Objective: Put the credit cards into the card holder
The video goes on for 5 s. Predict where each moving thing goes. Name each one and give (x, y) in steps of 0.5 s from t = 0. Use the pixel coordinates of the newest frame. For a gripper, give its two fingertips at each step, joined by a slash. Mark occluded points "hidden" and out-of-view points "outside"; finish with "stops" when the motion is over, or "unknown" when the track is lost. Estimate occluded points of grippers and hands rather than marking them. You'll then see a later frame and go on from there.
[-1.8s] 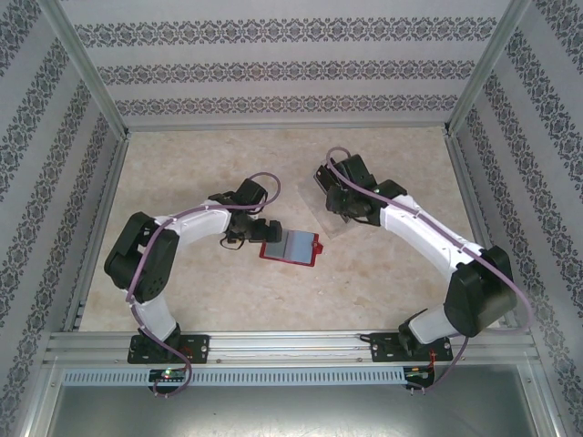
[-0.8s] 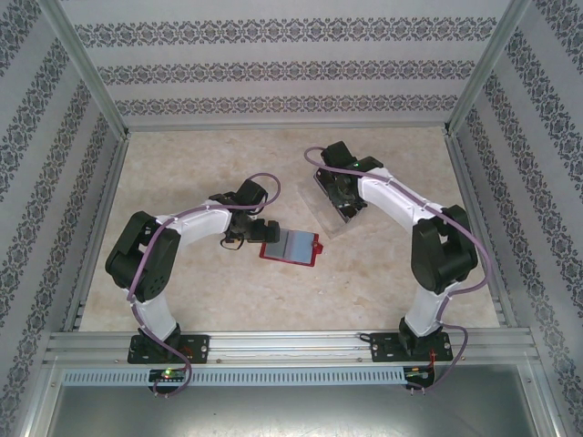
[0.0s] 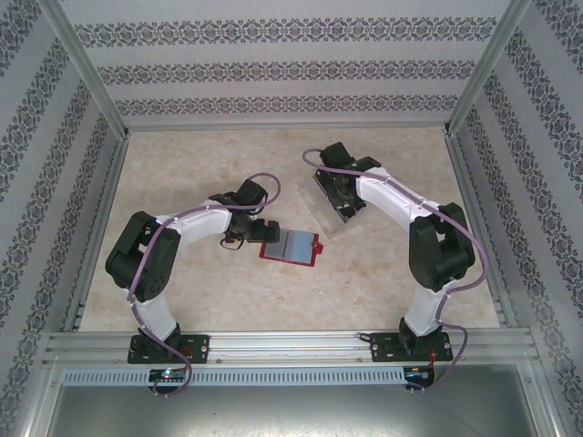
black credit card: (344, 208) (344, 208) (344, 208) (343, 208) (338, 205) (332, 202) (330, 198) (330, 196) (301, 220) (297, 232) (297, 236)
robot's left gripper: (243, 238)/(272, 238) (243, 238)/(272, 238) (243, 238)/(272, 238) (243, 238)/(272, 238) (243, 238)/(272, 238) (243, 238)/(272, 238) (243, 238)/(272, 238) (242, 237)/(271, 237) (235, 230)/(265, 228) (234, 233)/(264, 231) (233, 236)/(263, 235)
robot's right gripper: (344, 200)/(349, 199) (345, 200)/(349, 199) (343, 200)/(351, 198) (343, 203)/(351, 200) (341, 203)/(344, 202) (340, 202)/(341, 202) (338, 200)/(338, 200) (331, 190)/(331, 190) (305, 219)/(306, 219) (301, 232)/(302, 232) (300, 236)/(300, 236)

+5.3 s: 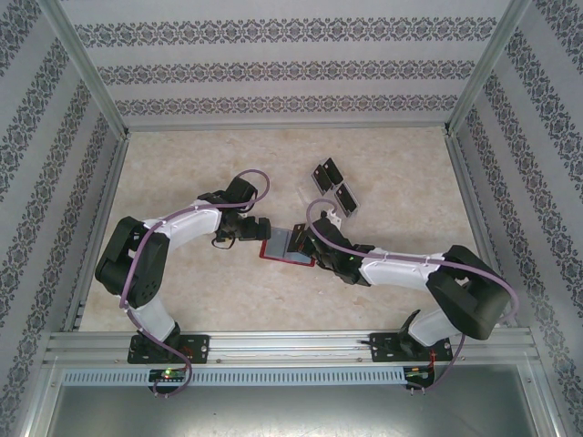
black credit card: (297, 239) (294, 240) (294, 243) (294, 245) (295, 247) (294, 248) stops
robot's left gripper: (233, 236)/(263, 235) (234, 237)/(264, 236) (231, 241)/(261, 241) (229, 249)/(260, 252) (229, 253)/(260, 256) (236, 238)/(267, 241) (234, 243)/(265, 246) (232, 245)/(263, 249) stops
robot's right gripper: (301, 238)/(302, 238) (299, 240)/(300, 240) (300, 243)/(301, 243) (300, 245)/(301, 246) (302, 247)/(302, 247) (300, 247)/(300, 247) (299, 245)/(300, 245) (298, 245)/(299, 246) (298, 245)/(298, 246) (297, 248)/(298, 249) (298, 251)/(299, 251)

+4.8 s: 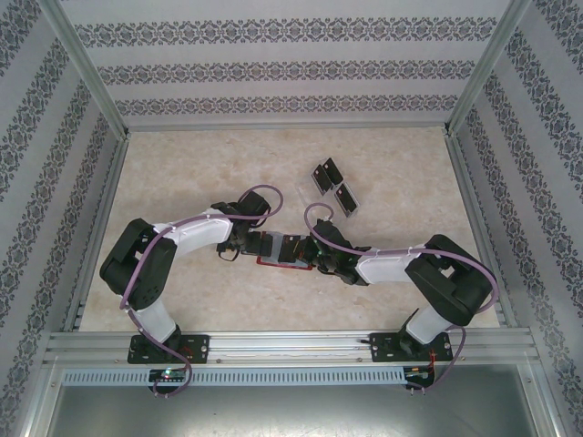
black credit card: (290, 249) (291, 249) (287, 249) (287, 249) (287, 249) (286, 249) (284, 249) (279, 249) (272, 248) stops
robot's left gripper: (232, 247)/(263, 251) (232, 247)/(263, 251) (232, 247)/(263, 251) (232, 247)/(263, 251) (224, 239)/(255, 242) (219, 250)/(250, 252) stops
robot's right gripper: (297, 249)/(298, 249) (300, 251)/(300, 251) (295, 249)/(295, 250) (294, 248)/(295, 248) (295, 248)/(296, 248) (295, 248)/(296, 248) (293, 250)/(293, 250) (287, 249)/(288, 249) (281, 248)/(281, 249) (275, 248)/(282, 251) (285, 250)/(294, 254)

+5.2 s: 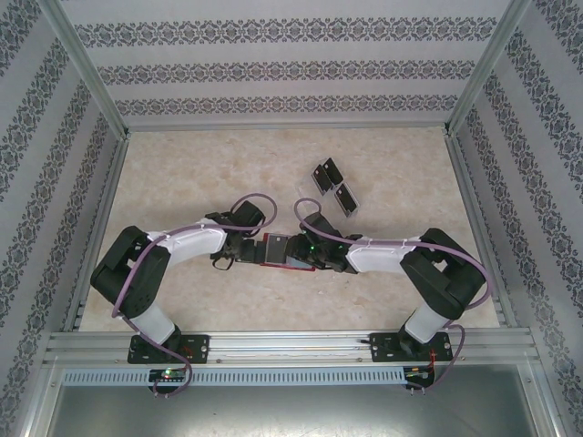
robot's left gripper: (226, 254)/(257, 257) (231, 258)/(262, 261) (240, 239)/(272, 241) (255, 248)/(286, 254) (259, 252)/(290, 259) (263, 254)/(294, 261) (261, 252)/(292, 259) (256, 251)/(287, 257) (262, 238)/(293, 244) (259, 240)/(289, 245) (256, 240)/(286, 244)
robot's right gripper: (289, 248)/(299, 252) (291, 244)/(302, 248) (304, 253)/(305, 253) (314, 260)/(315, 260) stops

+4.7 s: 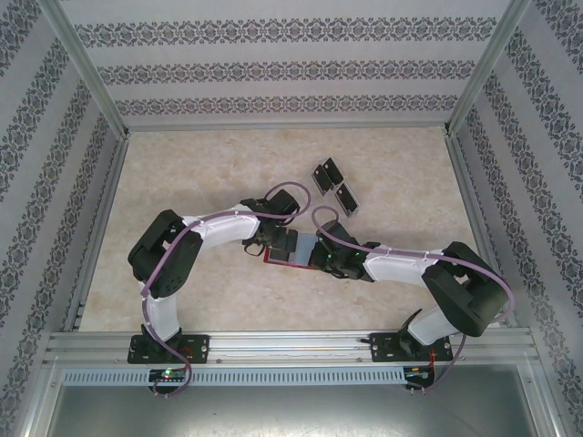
red card holder: (293, 250) (293, 250) (293, 250) (293, 250) (293, 250) (293, 250) (291, 250) (294, 250) (303, 253) (313, 255) (320, 257)
robot's left gripper: (256, 240)/(287, 244) (256, 238)/(286, 242) (241, 237)/(272, 236) (241, 245)/(270, 239) (252, 245)/(278, 236) (253, 245)/(278, 236) (256, 245)/(281, 235) (265, 247)/(288, 235) (290, 247)/(310, 234) (307, 237)/(327, 225) (320, 246)/(340, 235)
robot's right gripper: (314, 259)/(314, 259) (314, 259)/(314, 259) (300, 240)/(304, 241) (318, 245)/(336, 249) (314, 244)/(332, 246) (319, 247)/(325, 247) (319, 241)/(320, 241) (316, 242)/(317, 242) (319, 243)/(319, 243) (333, 249)/(333, 250) (343, 251)/(343, 251)

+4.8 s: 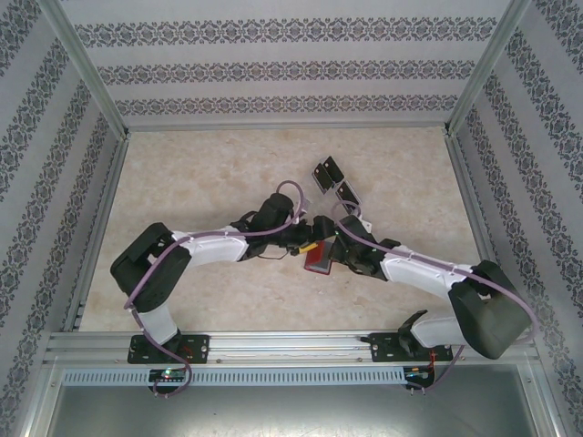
red card holder: (319, 257) (321, 258) (323, 260) (312, 258) (300, 256) stops
robot's left gripper: (316, 243)/(336, 233) (315, 243)/(337, 233) (323, 253)/(345, 244) (309, 253)/(332, 243) (285, 247)/(309, 235) (250, 227)/(279, 219) (252, 244)/(281, 244) (254, 250)/(284, 253) (254, 249)/(284, 254) (252, 245)/(281, 250) (255, 239)/(284, 239)
robot's right gripper: (339, 250)/(339, 250) (341, 249)/(341, 249) (346, 252)/(347, 253) (334, 252)/(334, 253) (313, 245)/(313, 245) (313, 244)/(313, 244) (315, 242)/(316, 242) (313, 245)/(320, 247) (314, 237)/(325, 239) (310, 239)/(323, 240) (311, 244)/(327, 243)

